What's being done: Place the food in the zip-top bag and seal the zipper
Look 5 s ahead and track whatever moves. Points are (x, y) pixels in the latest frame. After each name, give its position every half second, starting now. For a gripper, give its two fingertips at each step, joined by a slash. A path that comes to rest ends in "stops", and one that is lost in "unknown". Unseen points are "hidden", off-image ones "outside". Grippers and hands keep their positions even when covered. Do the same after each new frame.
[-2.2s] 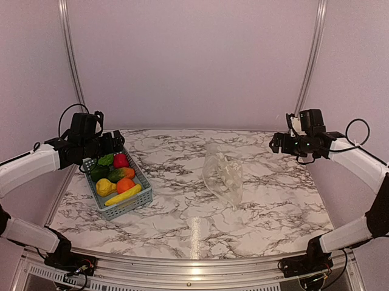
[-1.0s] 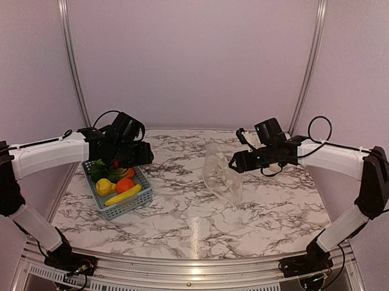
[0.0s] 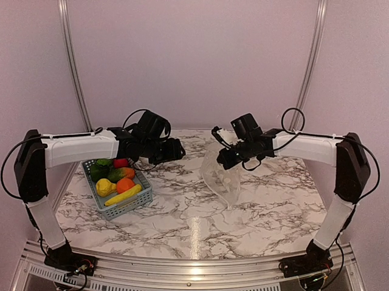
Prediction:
clear zip-top bag with white dots: (221, 173) (216, 163) (216, 171) (218, 176) (217, 176) (213, 177) (205, 176) (206, 173) (208, 168) (228, 135) (220, 154)
robot's left gripper: (170, 157)/(184, 153) (175, 143)/(188, 134) (183, 136)/(191, 125) (190, 149)/(197, 142) (192, 146)/(192, 146) (189, 144)/(189, 144) (185, 142)/(185, 142) (185, 141)/(185, 141) (176, 143)/(184, 134) (131, 142)/(149, 137) (98, 147)/(122, 147)
robot's right gripper: (218, 160)/(218, 160) (217, 147)/(217, 147) (216, 155)/(216, 155) (214, 154)/(214, 154) (207, 157)/(207, 157) (217, 146)/(226, 136) (226, 177)/(238, 165) (223, 185)/(231, 177) (228, 164)/(228, 164) (251, 126)/(251, 126) (234, 148)/(234, 148)

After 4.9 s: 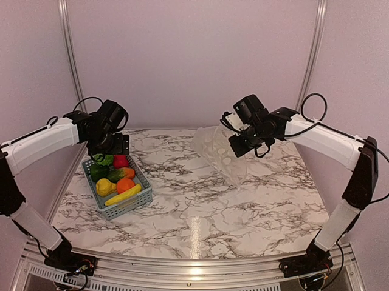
clear zip-top bag with white dots: (221, 153) (215, 158) (212, 157) (208, 151) (206, 150) (208, 146) (210, 143) (211, 141) (212, 142) (217, 144) (217, 140)
small green striped watermelon: (104, 158) (104, 158) (117, 149) (144, 131) (198, 131) (196, 133) (196, 136) (200, 144) (201, 144) (207, 148) (210, 142)
robot's left gripper: (100, 150)/(125, 149) (91, 154)/(113, 154) (97, 157)/(114, 158) (123, 137)/(140, 131) (193, 136)/(204, 127) (190, 139)/(204, 130) (190, 140)/(208, 130) (177, 116)/(193, 105) (176, 154)/(188, 149) (188, 161)/(196, 156) (197, 155)/(203, 151)
robot's right gripper: (236, 146)/(236, 146) (229, 152)/(229, 152) (227, 152)/(227, 152) (223, 145)/(223, 145) (213, 142)/(213, 142) (209, 136)/(209, 136) (206, 129)/(206, 129) (207, 131)/(207, 131) stops

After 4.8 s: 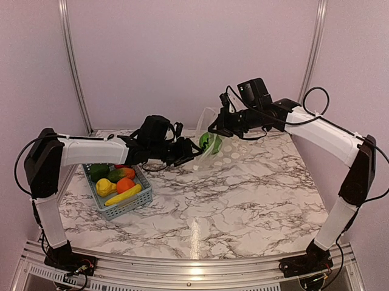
clear zip-top bag with white dots: (219, 143) (212, 133) (205, 149) (204, 153) (224, 150) (241, 154) (236, 157) (234, 158) (232, 157) (225, 158) (224, 161)
small green striped watermelon: (210, 144) (211, 139) (205, 155) (203, 159) (227, 152) (249, 157) (245, 161) (243, 161) (239, 163) (229, 164) (223, 165)
orange: (125, 187) (125, 187) (125, 187) (125, 187) (125, 187) (125, 187) (125, 187) (128, 185) (131, 162) (179, 137) (216, 139)
robot's left gripper: (194, 158)/(202, 153) (200, 145)/(200, 145) (200, 140)/(200, 140) (203, 143)/(203, 143) (195, 140)/(210, 137) (131, 155)/(148, 151) (117, 176)/(134, 174) (118, 187)/(135, 183) (121, 173)/(133, 169) (172, 136)/(181, 130) (207, 142)/(217, 137)
robot's right gripper: (210, 129)/(210, 129) (216, 131)/(216, 131) (219, 129)/(227, 132) (220, 146)/(229, 150) (234, 124)/(234, 124) (236, 138)/(236, 138) (229, 144)/(229, 144) (228, 145)/(228, 145) (230, 145)/(230, 145) (226, 141)/(226, 141) (223, 139)/(223, 139)

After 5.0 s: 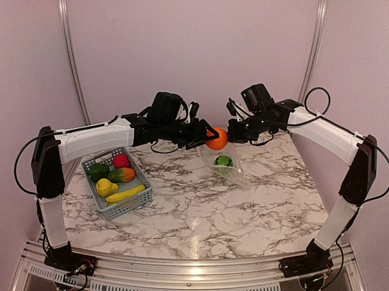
clear zip-top bag with white dots: (224, 161) (224, 154) (219, 153) (216, 152) (222, 135) (225, 152) (222, 153) (220, 153) (218, 153) (216, 152) (214, 150)
small green striped watermelon: (223, 165) (224, 159) (220, 159) (210, 163) (217, 145) (228, 166) (222, 166) (221, 167) (219, 166) (216, 165) (215, 163)
orange: (216, 139) (217, 154) (218, 168) (221, 178) (228, 162) (239, 180) (235, 179) (235, 179) (233, 178) (230, 177) (228, 176)
yellow banana bunch: (126, 195) (126, 195) (126, 195) (126, 195) (126, 195) (126, 195) (126, 195) (126, 195) (132, 170) (138, 144) (181, 113)
robot's left gripper: (208, 142)/(218, 137) (208, 156)/(220, 152) (209, 154)/(229, 147) (180, 100)/(200, 88) (128, 144)/(150, 140) (119, 164)/(134, 170) (126, 186)/(135, 192) (129, 190)/(137, 195) (127, 189)/(131, 192) (133, 139)/(139, 140) (172, 99)/(175, 95)
robot's right gripper: (224, 139)/(224, 139) (224, 131)/(224, 131) (219, 125)/(219, 125) (227, 128)/(227, 128) (233, 108)/(233, 108) (236, 127)/(236, 127) (231, 132)/(231, 132) (228, 132)/(228, 132) (226, 129)/(226, 129) (225, 129)/(225, 129) (223, 127)/(223, 127)

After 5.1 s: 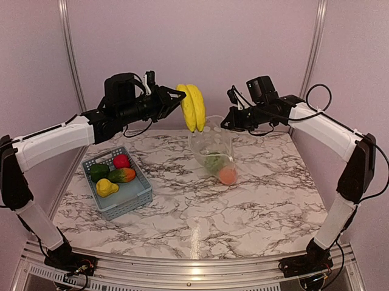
clear zip-top bag with white dots: (213, 149) (210, 144) (213, 144) (215, 144) (212, 144) (213, 150) (219, 152) (224, 152) stops
small green striped watermelon: (215, 162) (206, 155) (211, 155) (211, 155) (207, 154) (215, 162) (220, 164) (227, 163) stops
orange: (227, 175) (219, 170) (223, 169) (226, 169) (223, 167) (228, 175) (234, 179) (241, 176) stops
yellow banana bunch: (192, 107) (207, 120) (213, 128) (216, 146) (211, 152) (212, 164) (218, 165) (223, 166) stops
yellow pear: (106, 188) (106, 188) (106, 188) (106, 188) (106, 188) (106, 188) (106, 188) (106, 188) (106, 188) (113, 191) (122, 189)
robot's left gripper: (182, 100)/(185, 96) (197, 114)/(201, 109) (205, 121)/(210, 118) (210, 139)/(216, 136) (203, 123)/(219, 114) (187, 108)/(203, 97) (116, 142)/(134, 133) (95, 158)/(115, 162) (97, 174)/(115, 184) (98, 181)/(113, 191) (114, 189)/(124, 198)
robot's right gripper: (221, 126)/(221, 126) (221, 120)/(221, 120) (221, 118)/(221, 118) (219, 117)/(219, 117) (219, 114)/(219, 114) (222, 126)/(222, 126) (232, 126)/(232, 126) (233, 127)/(233, 127) stops

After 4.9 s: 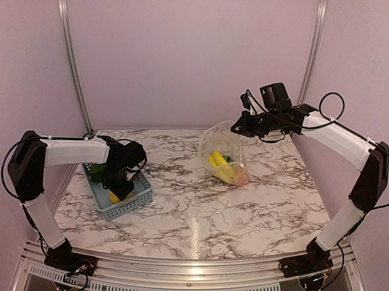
clear zip-top bag with white dots: (223, 154) (223, 154) (219, 152) (218, 152) (218, 153) (217, 152) (218, 151) (228, 147) (240, 152) (239, 154) (237, 156)
small green striped watermelon: (226, 164) (226, 164) (221, 162) (221, 162) (220, 162) (221, 162) (220, 161) (229, 158) (246, 160) (244, 163) (242, 164)
orange: (239, 177) (239, 177) (235, 176) (234, 176) (231, 178) (232, 175) (234, 174) (242, 170) (260, 171) (257, 175) (255, 176)
yellow banana bunch: (222, 167) (222, 167) (218, 165) (217, 165) (215, 165) (216, 165) (218, 165) (227, 162) (244, 167) (241, 169) (239, 170)
yellow pear: (119, 195) (138, 148) (183, 134) (216, 146) (219, 141) (210, 149) (211, 156) (220, 152) (235, 158) (232, 161) (230, 162)
robot's left gripper: (113, 189)/(123, 198) (129, 145)/(143, 149) (174, 137)/(186, 134) (206, 147)/(217, 145) (208, 145)/(224, 139) (203, 140)/(225, 132) (180, 113)/(203, 107) (118, 134)/(140, 131) (105, 156)/(126, 158) (107, 167)/(126, 177) (118, 172)/(132, 183)
robot's right gripper: (232, 129)/(232, 129) (232, 129)/(232, 129) (229, 125)/(229, 125) (227, 125)/(227, 125) (225, 124)/(225, 124) (226, 122)/(226, 122) (225, 125)/(225, 125) (246, 113)/(246, 113) (242, 126)/(242, 126) (243, 128)/(243, 128) (245, 131)/(245, 131)

